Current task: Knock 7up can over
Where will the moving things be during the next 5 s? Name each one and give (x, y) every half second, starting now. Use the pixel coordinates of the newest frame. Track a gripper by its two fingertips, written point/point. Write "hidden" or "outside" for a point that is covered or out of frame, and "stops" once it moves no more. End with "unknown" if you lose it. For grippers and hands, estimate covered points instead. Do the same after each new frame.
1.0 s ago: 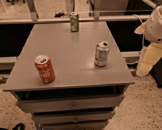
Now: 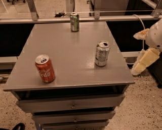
silver 7up can: (102, 54) (102, 54) (102, 54) (101, 54) (98, 54) (96, 56) (97, 54) (98, 53) (95, 59) (92, 65) (92, 68)
robot gripper: (134, 36)/(133, 74) (127, 39)/(122, 70) (116, 41)/(109, 69) (107, 42)/(99, 70) (100, 43)/(90, 69) (95, 48)/(89, 62) (95, 48)/(91, 58) (94, 48)/(94, 58) (89, 54)/(94, 67) (83, 59)/(93, 75) (80, 58)/(96, 80)

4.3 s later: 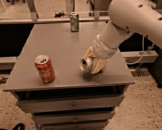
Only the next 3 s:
silver 7up can: (92, 65) (92, 67) (91, 69) (91, 71) stops
robot gripper: (85, 60)/(92, 73) (81, 59)/(95, 79) (78, 57)/(99, 84) (76, 56)/(102, 87) (78, 55)/(103, 86) (95, 47)/(112, 78) (109, 40)/(119, 71)

